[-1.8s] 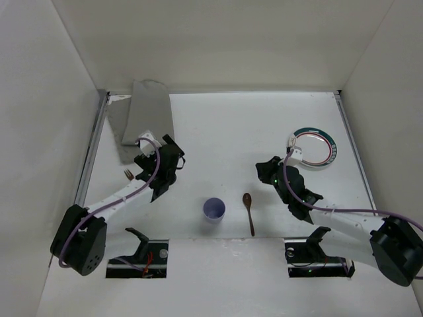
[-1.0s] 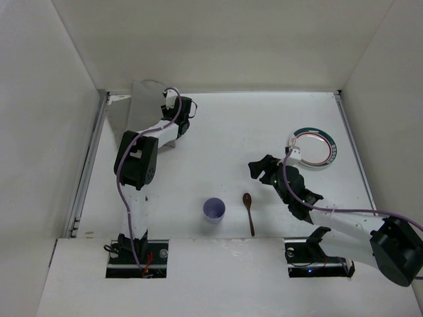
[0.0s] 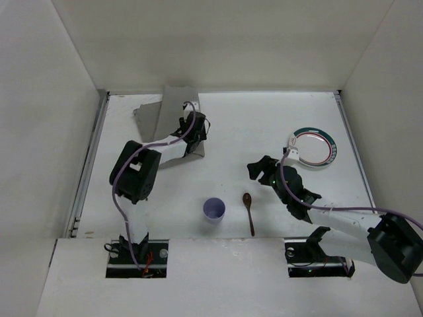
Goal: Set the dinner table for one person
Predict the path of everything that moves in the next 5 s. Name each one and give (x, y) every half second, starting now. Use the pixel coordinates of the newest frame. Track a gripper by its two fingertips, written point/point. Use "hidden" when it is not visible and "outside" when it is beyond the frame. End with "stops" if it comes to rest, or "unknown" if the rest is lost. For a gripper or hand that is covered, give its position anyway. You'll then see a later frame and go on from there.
grey cloth placemat: (172, 127) (172, 127) (174, 127) (179, 128) (186, 127) (199, 127) (205, 127) (205, 128) (206, 128) (206, 129) (217, 129)
robot's left gripper: (191, 133)/(200, 132) (158, 148)/(165, 141) (155, 152)/(159, 145) (156, 143)/(157, 142) (223, 104)/(225, 104) (247, 126)/(255, 129) (168, 151)/(177, 146) (162, 175)/(170, 168) (159, 173)/(166, 165) (163, 168)/(168, 162) (167, 153)/(170, 148)
robot's right gripper: (248, 165)/(261, 167) (248, 169)/(254, 170) (244, 170)/(252, 171) (243, 169)/(252, 170) (248, 164)/(257, 165) (250, 162)/(259, 164) (255, 165)/(257, 165) (253, 137)/(264, 144) (258, 139)/(266, 146) (261, 141)/(261, 141) (268, 153)/(268, 153)

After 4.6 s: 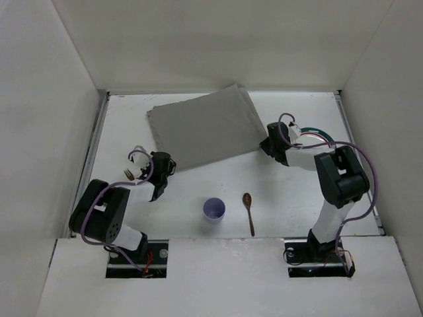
grey cloth placemat: (206, 129) (218, 129) (220, 133) (217, 145) (221, 149) stops
white plate with green rim: (313, 147) (313, 147) (313, 147) (313, 147) (313, 147) (313, 147) (313, 147) (312, 147) (311, 143) (285, 137) (221, 144)
robot's left gripper: (164, 167)/(168, 161) (167, 151)/(170, 147) (165, 160)/(166, 159) (160, 169)/(161, 167) (161, 175)/(163, 173) (154, 176)/(162, 169) (160, 160)/(173, 153) (176, 161)/(190, 157) (177, 162)/(190, 158) (171, 160)/(183, 156) (163, 159)/(175, 154)
robot's right gripper: (263, 144)/(263, 144) (268, 155)/(268, 155) (267, 157)/(267, 157) (264, 174)/(264, 174) (269, 181)/(270, 182) (268, 174)/(279, 184) (287, 158)/(296, 169) (318, 161)/(320, 171) (321, 160)/(321, 160) (287, 132)/(287, 132) (238, 147)/(238, 147)

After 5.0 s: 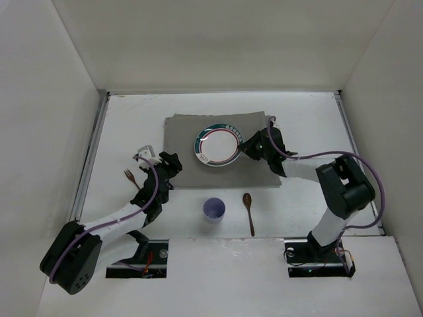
purple cup: (214, 210) (214, 210) (214, 210) (214, 210) (226, 172) (245, 107) (252, 120) (251, 123) stops
robot's right gripper: (238, 147)/(238, 147) (233, 148)/(243, 156) (224, 177)/(229, 175) (220, 203)/(230, 195) (218, 195)/(218, 195) (253, 104)/(253, 104) (262, 118)/(262, 118) (261, 120)/(261, 120) (256, 120)/(267, 120) (265, 113)/(275, 114) (250, 192)/(254, 192)

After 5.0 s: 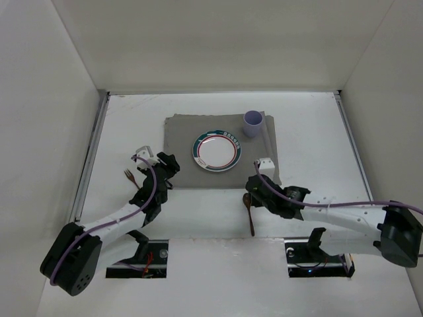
wooden spoon: (249, 213) (249, 213) (249, 208) (252, 155) (252, 153) (251, 156) stops
robot's left gripper: (161, 161)/(172, 155) (161, 161)/(172, 155) (161, 161)/(173, 155) (162, 162)/(173, 156) (162, 162)/(173, 156) (162, 162)/(174, 157) (162, 162)/(174, 157) (160, 155)/(163, 153) (130, 179)/(136, 174) (133, 188)/(138, 183) (135, 186)/(137, 185)
robot's right gripper: (249, 195)/(254, 194) (247, 212)/(253, 211) (249, 214)/(250, 214) (252, 154)/(253, 154) (253, 153)/(253, 153) (251, 157)/(252, 157) (248, 156)/(258, 155) (244, 159)/(247, 158) (241, 164)/(245, 163) (238, 167)/(243, 166) (237, 169)/(242, 168)

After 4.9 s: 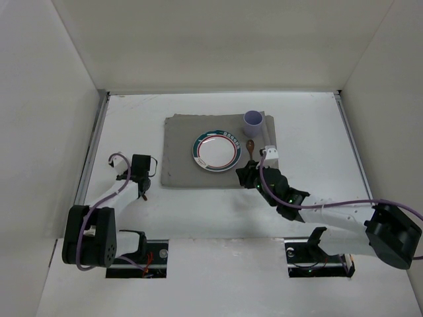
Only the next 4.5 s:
wooden fork: (135, 184) hidden (181, 149) stops
robot's left gripper: (135, 187)/(137, 185) (151, 151)/(154, 150) (179, 150)/(182, 150) (181, 151)/(183, 151) (179, 151)/(184, 151) (170, 137)/(188, 135) (135, 163)/(159, 151) (116, 192)/(130, 170) (121, 194)/(135, 173) (124, 190)/(138, 170)
robot's right gripper: (237, 169)/(242, 168) (237, 168)/(243, 168) (238, 169)/(244, 169) (238, 169)/(244, 169) (238, 168)/(245, 168) (238, 167)/(246, 167) (251, 160)/(266, 163) (282, 155)/(293, 165) (279, 158)/(290, 168) (277, 158)/(289, 168)

